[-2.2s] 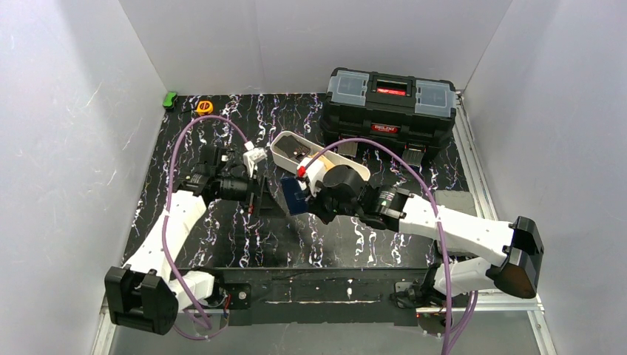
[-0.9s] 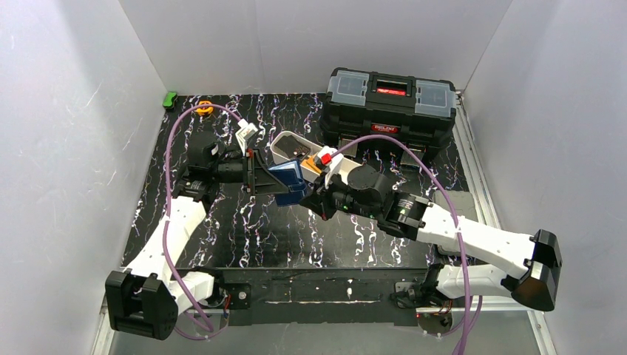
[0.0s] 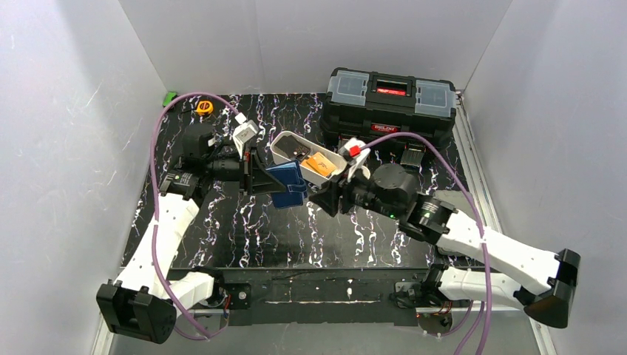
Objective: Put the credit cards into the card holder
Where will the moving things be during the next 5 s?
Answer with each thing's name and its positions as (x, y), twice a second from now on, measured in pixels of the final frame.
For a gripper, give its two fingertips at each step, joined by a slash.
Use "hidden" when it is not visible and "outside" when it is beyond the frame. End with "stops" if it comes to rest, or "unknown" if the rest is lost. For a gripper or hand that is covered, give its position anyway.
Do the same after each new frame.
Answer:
blue card holder: (287, 184) (285, 198) (285, 199) (285, 200) (284, 198) (285, 197) (288, 197) (290, 206) (291, 227) stops
robot's left gripper: (287, 188)/(287, 189) (286, 199)/(286, 201) (287, 200)/(287, 201) (287, 201)/(287, 202) (286, 201)/(286, 202) (286, 189)/(286, 191) (288, 198)/(289, 200) (293, 212)/(293, 214) (296, 216)/(294, 228) (288, 211)/(286, 240) (266, 210)/(275, 223)
robot's right gripper: (309, 197)/(321, 185) (309, 197)/(318, 187) (306, 200)/(313, 190) (300, 199)/(305, 193) (299, 198)/(299, 198) (307, 185)/(307, 185) (318, 181)/(323, 180) (318, 187)/(329, 184) (333, 196)/(345, 194) (327, 201)/(339, 198) (304, 208)/(319, 202)

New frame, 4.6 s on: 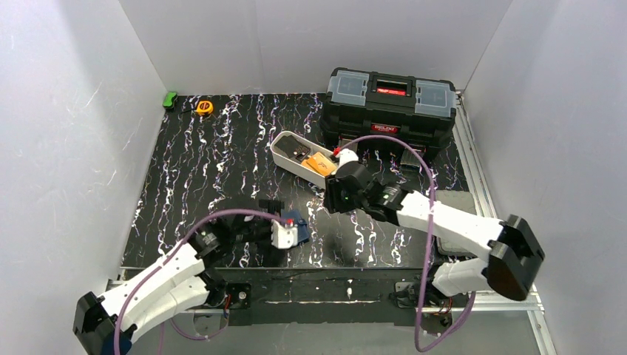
robot's left gripper: (288, 207)/(288, 237) (267, 211)/(275, 222) (261, 213)/(264, 216) (262, 213)/(264, 217) (258, 209)/(262, 215) (254, 205)/(263, 220) (257, 203)/(264, 221) (265, 202)/(268, 224) (277, 212)/(278, 226) (285, 212)/(284, 222) (291, 212)/(291, 219)
robot's right gripper: (324, 203)/(335, 200) (300, 209)/(315, 202) (292, 220)/(305, 211) (294, 223)/(307, 214) (294, 226)/(306, 217) (299, 222)/(301, 220) (309, 220)/(309, 220) (314, 221)/(315, 220) (307, 213)/(331, 205) (324, 210)/(341, 206) (327, 218)/(345, 213)

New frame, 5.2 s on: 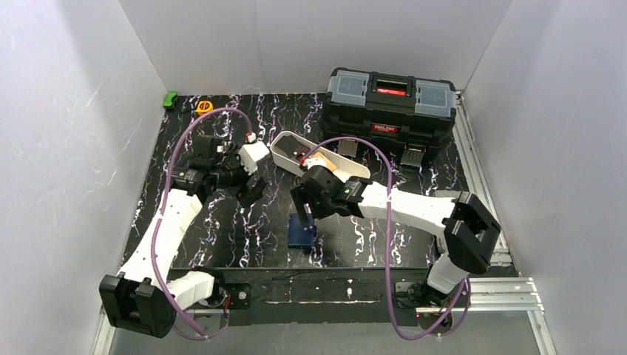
robot's left gripper: (249, 169)/(264, 193) (244, 209)/(257, 234) (267, 219)/(271, 245) (282, 223)/(280, 249) (285, 221)/(284, 241) (289, 226)/(286, 243) (292, 229)/(290, 238) (295, 237)/(295, 237) (294, 215)/(294, 215) (259, 189)/(267, 205) (270, 213)/(272, 235)
robot's right gripper: (301, 216)/(326, 207) (307, 226)/(328, 217) (304, 232)/(321, 224) (304, 231)/(316, 226) (307, 226)/(311, 224) (310, 226)/(313, 224) (310, 224)/(320, 220) (312, 220)/(326, 216) (313, 220)/(327, 216) (303, 226)/(319, 220) (305, 229)/(316, 225)

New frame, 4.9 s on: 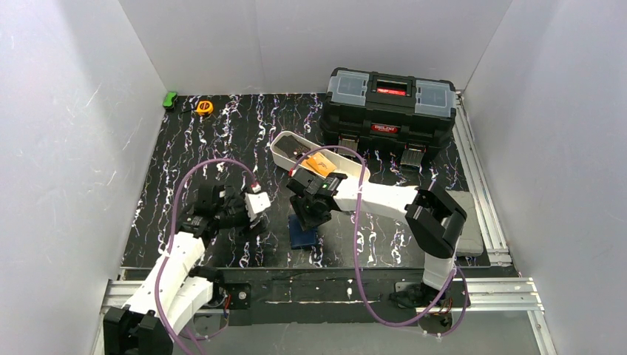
robot's left gripper: (263, 206)/(268, 226) (280, 219)/(279, 240) (290, 229)/(286, 242) (295, 233)/(291, 243) (295, 231)/(291, 242) (295, 232)/(293, 238) (295, 233)/(293, 239) (294, 234)/(292, 240) (294, 234)/(292, 240) (297, 232)/(295, 238) (299, 236)/(297, 242)
robot's right gripper: (303, 229)/(316, 225) (307, 228)/(314, 225) (310, 227)/(312, 226) (313, 225)/(313, 225) (307, 223)/(324, 218) (305, 225)/(318, 222) (308, 226)/(313, 224) (312, 223)/(312, 223) (318, 224)/(318, 224) (324, 227)/(324, 227) (318, 224)/(318, 224)

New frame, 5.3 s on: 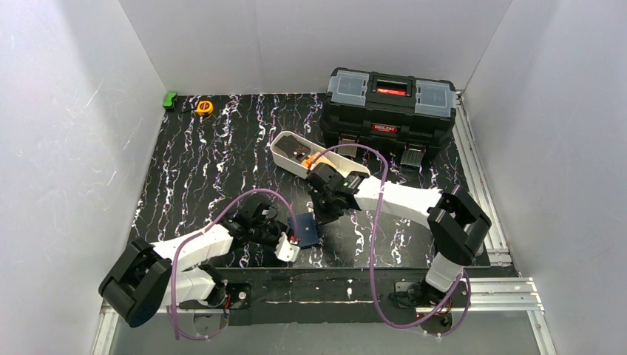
robot's right gripper: (317, 224)/(317, 224) (323, 223)/(323, 223) (305, 219)/(321, 215) (311, 225)/(315, 224) (315, 223)/(315, 223) (320, 222)/(322, 222) (321, 222)/(321, 222) (317, 224)/(317, 224) (315, 225)/(315, 225) (310, 227)/(310, 227) (309, 227)/(309, 227)

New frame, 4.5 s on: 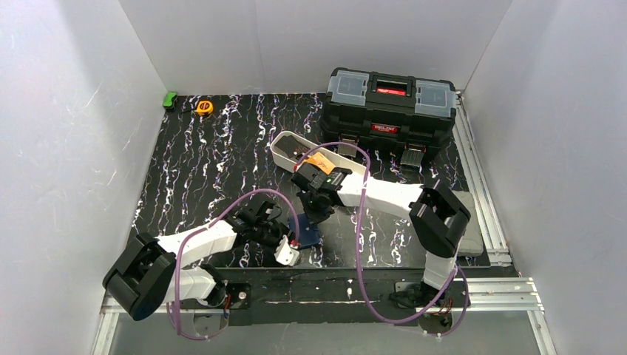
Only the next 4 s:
robot's left gripper: (301, 240)/(298, 246) (301, 241)/(298, 246) (301, 241)/(298, 247) (301, 241)/(298, 247) (301, 242)/(298, 247) (296, 235)/(294, 240) (289, 237)/(288, 241) (293, 232)/(291, 236) (293, 232)/(292, 236)

